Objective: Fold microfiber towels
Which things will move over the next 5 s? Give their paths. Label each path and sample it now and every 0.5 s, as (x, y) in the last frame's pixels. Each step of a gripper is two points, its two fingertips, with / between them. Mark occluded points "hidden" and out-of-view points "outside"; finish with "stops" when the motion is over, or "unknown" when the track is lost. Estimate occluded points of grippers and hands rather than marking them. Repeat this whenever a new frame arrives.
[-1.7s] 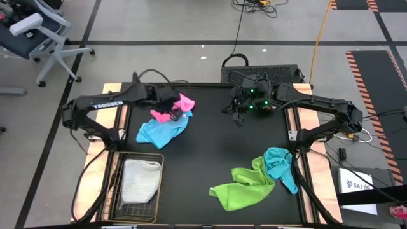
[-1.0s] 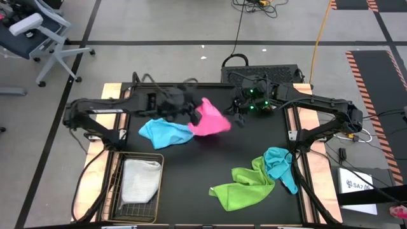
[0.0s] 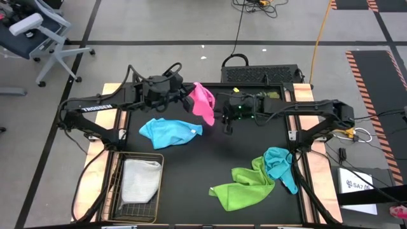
pink microfiber towel: (202, 103) (201, 103) (199, 103) (202, 102) (218, 104) (246, 110) (253, 112) (245, 112) (230, 104) (222, 104) (223, 107)
robot's left gripper: (196, 85)/(196, 85) (196, 85)/(196, 85) (196, 86)/(196, 86) (196, 86)/(196, 86) (196, 86)/(196, 86) (199, 93)/(200, 93) (226, 117)/(228, 123) (226, 116)/(229, 124) (230, 118)/(234, 126) (218, 105)/(223, 112) (217, 108)/(220, 112)
robot's right gripper: (213, 117)/(214, 111) (208, 116)/(209, 109) (202, 113)/(203, 107) (208, 104)/(208, 104) (233, 98)/(233, 98) (247, 88)/(247, 88) (246, 89)/(246, 89) (242, 89)/(242, 89) (234, 83)/(234, 83) (232, 84)/(232, 84) (231, 86)/(231, 86)

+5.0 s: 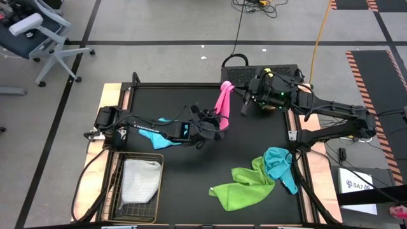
pink microfiber towel: (223, 107) (218, 115) (222, 125) (218, 104) (221, 97) (224, 137) (218, 106) (218, 89) (218, 101) (219, 100) (222, 86)
robot's left gripper: (217, 108)/(220, 112) (207, 104)/(207, 104) (200, 103)/(200, 103) (198, 86)/(198, 86) (202, 92)/(202, 93) (205, 119)/(205, 119) (195, 84)/(195, 84) (196, 80)/(196, 80) (202, 96)/(202, 96) (200, 83)/(200, 83) (202, 75)/(202, 75)
robot's right gripper: (231, 86)/(231, 86) (237, 98)/(237, 98) (245, 125)/(245, 125) (246, 86)/(246, 86) (244, 107)/(244, 107) (249, 135)/(249, 135) (248, 86)/(248, 86) (246, 86)/(246, 86) (247, 107)/(247, 107) (250, 93)/(250, 93) (254, 77)/(254, 77)

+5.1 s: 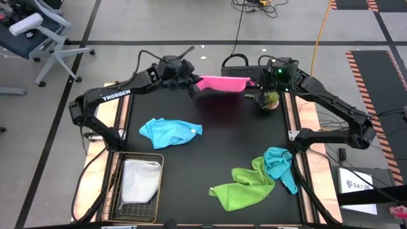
pink microfiber towel: (223, 83) (226, 104) (225, 122) (224, 130) (223, 129) (223, 126) (224, 124) stops
robot's left gripper: (201, 77)/(201, 77) (204, 104)/(204, 104) (204, 136)/(204, 136) (201, 142)/(201, 142) (201, 123)/(201, 123) (201, 121)/(201, 121) (202, 115)/(203, 116) (200, 109)/(203, 112) (205, 110)/(208, 113) stops
robot's right gripper: (254, 79)/(254, 79) (253, 114)/(253, 114) (252, 140)/(252, 140) (249, 147)/(249, 147) (247, 127)/(247, 127) (245, 118)/(245, 118) (245, 116)/(245, 116) (245, 115)/(246, 112) (240, 116)/(242, 111) (244, 136)/(244, 134) (244, 135)/(244, 135)

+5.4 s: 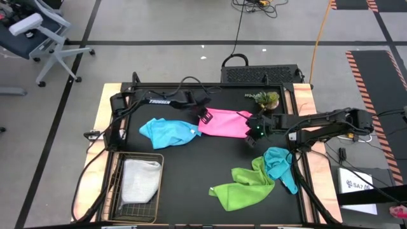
robot's left gripper: (202, 110)/(205, 112) (201, 106)/(203, 108) (202, 106)/(204, 109) (202, 125)/(201, 129) (203, 130)/(202, 134) (202, 125)/(201, 130) (203, 124)/(201, 131) (202, 123)/(200, 130) (202, 127)/(202, 127) (192, 135)/(192, 135) (199, 135)/(199, 136)

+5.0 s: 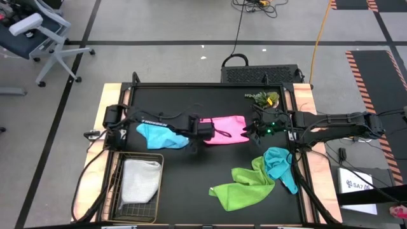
pink microfiber towel: (224, 130) (224, 130) (225, 130) (225, 130) (225, 130) (226, 131) (230, 132) (230, 132) (228, 135) (226, 138) (228, 139)
robot's left gripper: (199, 135)/(199, 136) (200, 135)/(200, 135) (200, 135)/(200, 135) (200, 135)/(200, 135) (200, 135)/(200, 135) (200, 134)/(200, 134) (209, 134)/(209, 134) (213, 131)/(213, 131) (213, 132)/(213, 132) (215, 136)/(215, 136) (224, 138)/(224, 138)
robot's right gripper: (241, 134)/(242, 130) (243, 132)/(245, 128) (236, 122)/(236, 122) (232, 121)/(233, 121) (238, 120)/(238, 120) (240, 120)/(240, 120) (240, 120)/(240, 120) (238, 125)/(238, 125) (230, 132)/(230, 132) (224, 137)/(224, 137) (243, 121)/(243, 121)

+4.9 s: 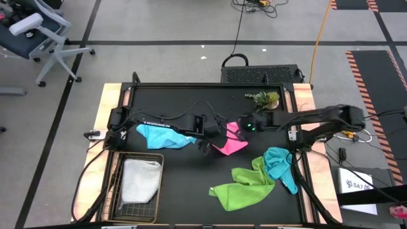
pink microfiber towel: (228, 139) (228, 139) (228, 140) (228, 140) (227, 141) (227, 141) (227, 141) (227, 141) (226, 141) (232, 140) (244, 137)
robot's left gripper: (222, 138)/(222, 138) (231, 139)/(231, 139) (236, 132)/(234, 136) (217, 118)/(219, 124) (194, 109)/(198, 114) stops
robot's right gripper: (239, 125)/(239, 125) (251, 116)/(251, 116) (250, 118)/(250, 118) (246, 131)/(246, 131) (243, 149)/(244, 148) (242, 153)/(245, 152) (236, 150)/(239, 149) (232, 144)/(232, 144) (235, 142)/(235, 142) (246, 138)/(246, 138) (257, 131)/(257, 131)

